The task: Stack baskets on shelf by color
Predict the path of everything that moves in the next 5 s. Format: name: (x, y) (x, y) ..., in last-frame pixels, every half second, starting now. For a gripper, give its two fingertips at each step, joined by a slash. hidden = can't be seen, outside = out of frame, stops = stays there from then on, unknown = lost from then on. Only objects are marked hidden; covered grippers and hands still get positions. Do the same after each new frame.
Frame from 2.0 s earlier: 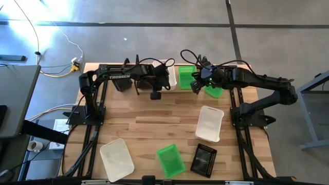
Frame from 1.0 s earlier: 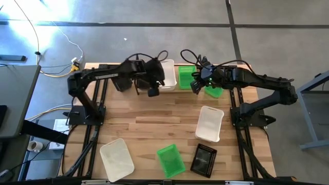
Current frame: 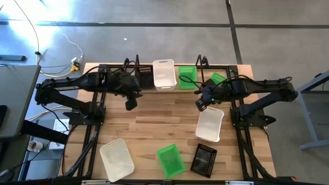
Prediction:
black slotted basket: (204, 160) (204, 160) (204, 160) (204, 160) (204, 161) (204, 162) (204, 163) (201, 162) (189, 149) (175, 128) (166, 110)
robot's left gripper: (141, 92)/(142, 96) (139, 101)/(139, 106) (138, 105)/(139, 109) (138, 107)/(138, 111) (138, 107)/(138, 112) (138, 107)/(138, 112) (138, 107)/(138, 112) (138, 107)/(138, 112) (138, 107)/(138, 112) (139, 114)/(139, 118) (147, 118)/(147, 123)
robot's right gripper: (200, 99)/(201, 98) (205, 118)/(206, 117) (204, 137)/(206, 136) (209, 156)/(211, 155) (212, 165)/(217, 164) (211, 165)/(216, 163) (211, 164)/(214, 164) (212, 165)/(213, 165) (197, 145)/(197, 145) (184, 123)/(184, 123) (175, 107)/(175, 107)

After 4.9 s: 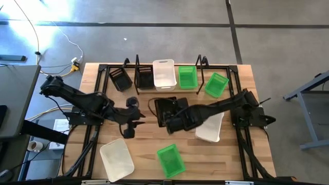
black slotted basket: (167, 112) (162, 105) (159, 101) (155, 101) (151, 98) (150, 97) (150, 97) (150, 94) (149, 83) (147, 77) (145, 75)
robot's left gripper: (146, 118)/(145, 123) (152, 119)/(151, 123) (155, 117)/(155, 121) (154, 114)/(153, 119) (152, 112)/(152, 115) (151, 113)/(151, 113) (150, 113)/(150, 113) (148, 107)/(148, 107) (148, 94)/(148, 94) (148, 85)/(148, 85) (145, 83)/(145, 83)
robot's right gripper: (176, 109)/(176, 109) (172, 102)/(172, 102) (168, 99)/(168, 99) (163, 100)/(163, 100) (159, 99)/(159, 99) (159, 100)/(159, 100) (158, 101)/(161, 100) (165, 90)/(169, 88) (178, 73)/(181, 70) (188, 65)/(192, 63) (192, 65)/(195, 62)

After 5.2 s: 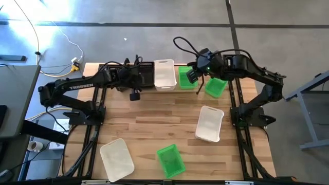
robot's left gripper: (144, 84)/(144, 84) (144, 84)/(144, 84) (145, 85)/(145, 85) (145, 84)/(145, 86) (147, 77)/(148, 81) (144, 78)/(145, 83) (139, 87)/(140, 91) (138, 93)/(138, 98) (138, 97)/(138, 101) stops
robot's right gripper: (192, 65)/(195, 62) (191, 64)/(195, 62) (191, 64)/(195, 62) (191, 64)/(195, 62) (190, 67)/(193, 65) (189, 89)/(192, 86) (194, 112)/(196, 109) (201, 131)/(205, 125) (205, 144)/(208, 138) stops

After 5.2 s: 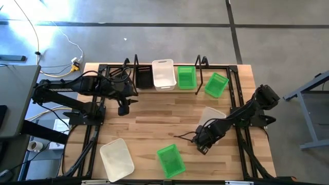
white plastic basket: (211, 125) (202, 126) (182, 112) (169, 87) (169, 75) (169, 63) (166, 62) (164, 67) (165, 68) stops
robot's left gripper: (138, 96)/(138, 101) (138, 95)/(139, 100) (137, 88)/(138, 93) (135, 83)/(137, 87) (134, 80)/(137, 84) stops
robot's right gripper: (206, 145)/(207, 143) (196, 146)/(196, 145) (177, 130)/(177, 130) (166, 99)/(166, 99) (171, 70)/(171, 70) (172, 75)/(172, 75) (171, 80)/(171, 80) (170, 84)/(170, 84) (170, 86)/(170, 86) (171, 85)/(171, 85) (170, 84)/(170, 81)

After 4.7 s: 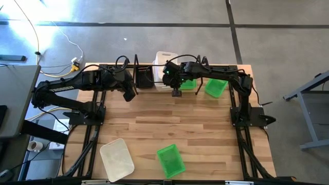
robot's left gripper: (134, 80)/(136, 84) (134, 80)/(136, 84) (133, 81)/(135, 85) (133, 82)/(135, 86) (128, 89)/(130, 93) (120, 90)/(123, 94) (116, 80)/(119, 83) (116, 80)/(119, 83) (119, 88)/(120, 92) (122, 87)/(123, 90) (122, 86)/(123, 90)
robot's right gripper: (171, 85)/(171, 84) (170, 83)/(171, 80) (169, 85)/(170, 81) (172, 83)/(173, 80) (175, 93)/(176, 90) (172, 106)/(174, 103) (172, 117)/(174, 114) (175, 111)/(177, 108) (177, 108)/(178, 104) (176, 105)/(177, 102) (176, 105)/(177, 102)

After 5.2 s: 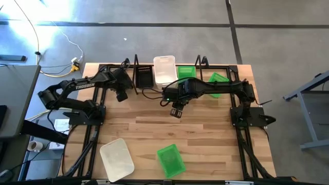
black slotted basket: (121, 79) (121, 79) (119, 72) (115, 59) (122, 52) (135, 60) (142, 68) (143, 71) (144, 74) stops
robot's left gripper: (121, 87)/(123, 90) (123, 91)/(123, 91) (124, 85)/(124, 85) (120, 71)/(120, 71) (125, 64)/(125, 64) (136, 77)/(136, 77) (143, 83)/(143, 83) (142, 87)/(142, 87) (140, 85)/(140, 85) stops
robot's right gripper: (176, 105)/(177, 102) (177, 106)/(178, 102) (176, 108)/(178, 105) (176, 113)/(178, 110) (176, 110)/(178, 107) (178, 93)/(181, 89) (182, 81)/(185, 77) stops

